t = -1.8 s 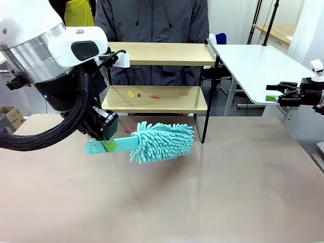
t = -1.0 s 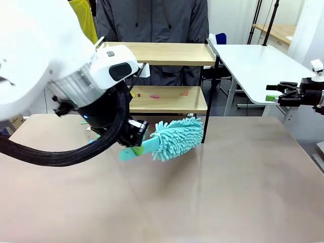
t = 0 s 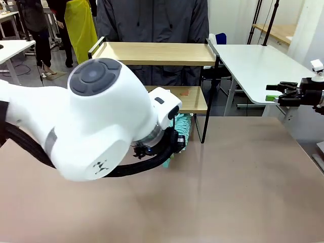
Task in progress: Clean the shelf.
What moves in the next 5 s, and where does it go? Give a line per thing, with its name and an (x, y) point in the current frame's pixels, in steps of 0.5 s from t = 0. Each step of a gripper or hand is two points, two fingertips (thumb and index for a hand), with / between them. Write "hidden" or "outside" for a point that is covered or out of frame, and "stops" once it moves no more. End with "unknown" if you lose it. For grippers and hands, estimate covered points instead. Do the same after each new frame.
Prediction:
turquoise microfiber duster: (177, 136) hidden hidden hidden hidden hidden (134, 138) (132, 134) (130, 130) (140, 129) (118, 143)
robot's left gripper: (172, 154)/(168, 155) (183, 148)/(179, 149) (188, 155)/(184, 155) (189, 162)/(185, 163) (181, 160)/(177, 160) (155, 154)/(151, 155) (123, 159)/(119, 159) (107, 151)/(103, 151) (116, 148)/(112, 149) (126, 141)/(123, 140) (106, 145)/(103, 144)

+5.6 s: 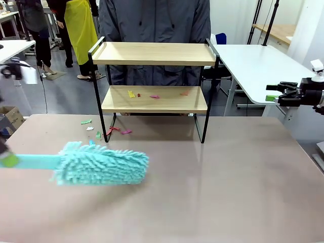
turquoise microfiber duster: (79, 164) (71, 151) (71, 148) (69, 149) (69, 149) (69, 149) (72, 147) (77, 143) (82, 139) (107, 121) (147, 94)
human hand: outside outside outside outside (143, 72)/(141, 75) (140, 79)/(138, 83) (138, 84)/(136, 89) (138, 84)/(136, 89) (139, 84)/(136, 89) outside outside
robot's left gripper: (12, 163)/(11, 160) outside outside outside outside outside outside outside outside (40, 109)/(38, 108) (112, 92)/(108, 92)

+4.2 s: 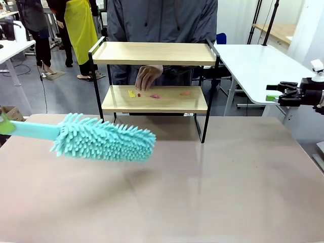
turquoise microfiber duster: (84, 138) (123, 110) (160, 89) (174, 89) (194, 94) (203, 96) (201, 99) (198, 103) (197, 106) (186, 107) (162, 107)
robot's left gripper: (10, 129)/(9, 126) (72, 99)/(69, 99) (135, 93)/(130, 93) (147, 93)/(142, 94) (188, 98)/(183, 99) (204, 107)/(199, 109) (206, 111)/(201, 112) (208, 120)/(203, 121) (205, 123)/(201, 124) (200, 128)/(196, 128) (179, 127)/(175, 128)

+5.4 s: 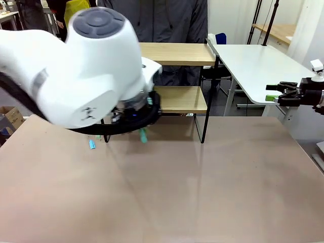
turquoise microfiber duster: (142, 107) (127, 102) (111, 96) (123, 91) (135, 86) (107, 111) (85, 135) (78, 148) (77, 151) stops
robot's left gripper: (147, 129)/(144, 130) (108, 127)/(104, 128) (109, 116)/(104, 116) (112, 115)/(108, 115) (119, 102)/(115, 102) (68, 113)/(65, 111) (12, 130)/(12, 126) (2, 136)/(3, 131) stops

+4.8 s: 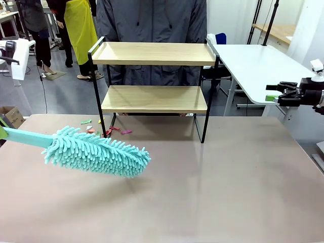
turquoise microfiber duster: (77, 151) (77, 151) (78, 149) (79, 147) (95, 145) (119, 142) (143, 139) (157, 136) (163, 133) stops
robot's left gripper: (2, 136)/(3, 131) (2, 136)/(3, 131) (2, 136)/(3, 131) (2, 136)/(3, 131) (31, 129)/(32, 125) (78, 131)/(78, 128) (79, 135)/(79, 132) (103, 134)/(103, 131) (108, 131)/(108, 128) stops
robot's right gripper: (267, 89)/(267, 98) (267, 89)/(267, 98) (267, 89)/(267, 98) (267, 89)/(267, 98) (260, 72)/(265, 82) (241, 84)/(251, 92) (240, 85)/(250, 94) (227, 107)/(238, 120) (224, 123)/(232, 136) (226, 123)/(232, 135) (220, 131)/(226, 141)

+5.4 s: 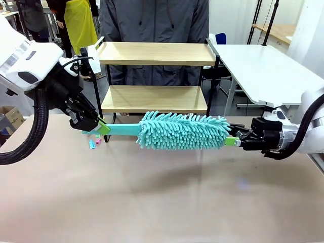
turquoise microfiber duster: (164, 131) (164, 132) (164, 132) (165, 133) (165, 133) (165, 134) (165, 134) (166, 129) (182, 94) (235, 25) (276, 30)
robot's left gripper: (107, 131)/(107, 128) (107, 131)/(106, 129) (107, 132)/(106, 129) (107, 132)/(106, 129) (107, 132)/(106, 129) (105, 130)/(103, 122) (63, 117)/(63, 104) (27, 127)/(34, 110) (26, 123)/(31, 107) stops
robot's right gripper: (216, 131)/(225, 140) (205, 132)/(215, 142) (203, 137)/(205, 140) (203, 139)/(204, 140) (203, 138)/(205, 141) (203, 138)/(205, 141) (203, 138)/(205, 141) (203, 138)/(205, 141) (217, 99)/(219, 101) (270, 27)/(268, 29) (318, 29)/(314, 30)

